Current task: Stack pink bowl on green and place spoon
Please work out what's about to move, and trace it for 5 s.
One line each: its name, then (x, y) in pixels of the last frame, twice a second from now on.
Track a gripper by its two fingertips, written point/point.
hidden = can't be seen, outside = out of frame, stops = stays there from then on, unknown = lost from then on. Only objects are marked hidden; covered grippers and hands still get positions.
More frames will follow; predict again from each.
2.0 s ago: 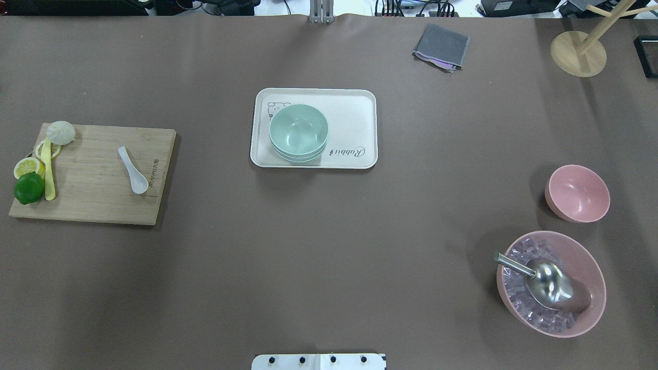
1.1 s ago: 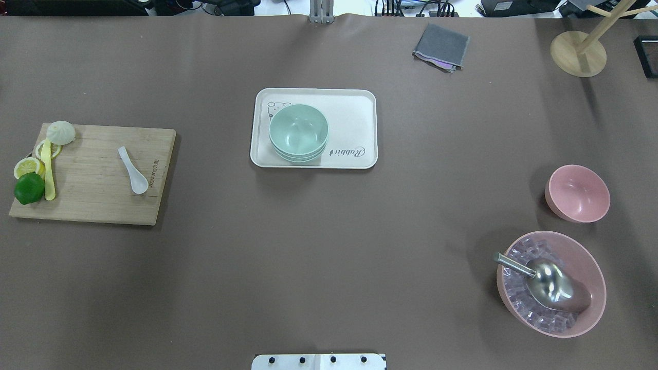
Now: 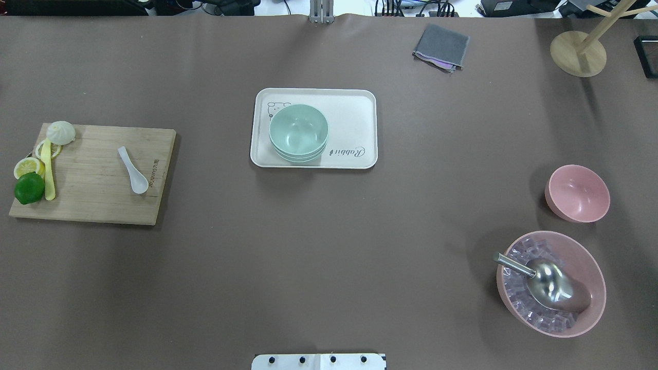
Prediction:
small pink bowl: (578, 193) (578, 193) (578, 193) (578, 193) (578, 193) (577, 193) (573, 191) (569, 190) (557, 190) stops
robot's left gripper: outside outside outside/(36, 102) (18, 107)/(57, 105) stops
robot's right gripper: outside (645, 110)/outside (604, 111)/(644, 115) (612, 144)/(649, 148) (600, 180)/(623, 181) (609, 202)/(628, 202) (610, 202)/(620, 202) (596, 192)/(608, 192) (590, 185)/(604, 185) (577, 174)/(592, 174) (572, 183)/(587, 182)

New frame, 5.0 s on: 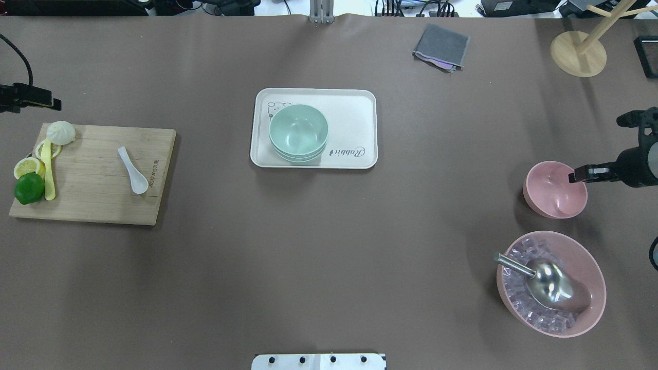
small pink bowl: (555, 190) (555, 190) (552, 187) (529, 153) (470, 108) (378, 96) (308, 105) (298, 123) stops
robot's left gripper: (19, 107)/(58, 105) (19, 107)/(58, 105) (19, 107)/(58, 106) (19, 107)/(58, 105) (22, 108)/(61, 106) (25, 109)/(62, 108) (28, 112)/(66, 111) (29, 114)/(66, 113) stops
robot's right gripper: (572, 183)/(587, 182) (573, 185)/(589, 184) (579, 184)/(580, 184) (565, 158)/(566, 158) (501, 106)/(503, 106) (405, 101)/(407, 102) (338, 116)/(339, 116) (324, 138)/(325, 138) (322, 138)/(323, 138) (327, 132)/(328, 133) (327, 132)/(329, 132)

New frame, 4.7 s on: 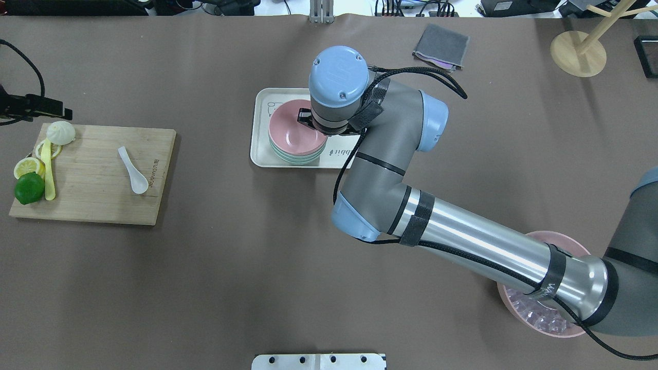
white soup spoon: (134, 172) (134, 172) (134, 172) (134, 172) (134, 172) (134, 172) (134, 171) (140, 167) (153, 159) (204, 131) (272, 95)
robot's left gripper: (32, 115)/(69, 115) (32, 116)/(69, 115) (33, 115)/(70, 114) (51, 123)/(89, 120) (86, 150)/(122, 138) (102, 167)/(136, 154) (118, 173)/(140, 165) (135, 167)/(138, 166) (152, 154)/(154, 153) (206, 125)/(209, 124) (267, 92)/(269, 90)
robot's right gripper: (328, 132)/(329, 133) (326, 132)/(328, 132) (315, 126)/(339, 131) (347, 97)/(387, 102) (429, 75)/(469, 76) (536, 65)/(576, 62) (595, 74)/(636, 69) (600, 75)/(641, 70) (606, 82)/(647, 77) (632, 113)/outside (653, 127)/outside

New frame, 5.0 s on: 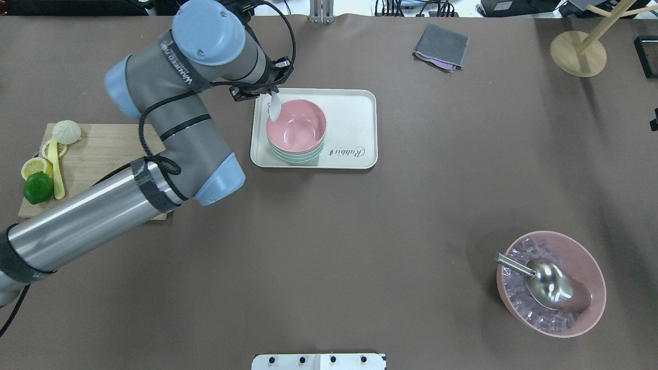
white soup spoon: (276, 94) (289, 96) (293, 104) (296, 113) (297, 118) stops
robot's left gripper: (269, 91)/(271, 89) (290, 97)/(292, 96) (296, 111)/(299, 110) (272, 116)/(303, 103) (180, 98)/(221, 95) (54, 70)/(98, 82) outside/(4, 101) outside outside outside outside
robot's right gripper: (654, 127)/outside outside outside outside outside outside outside stops

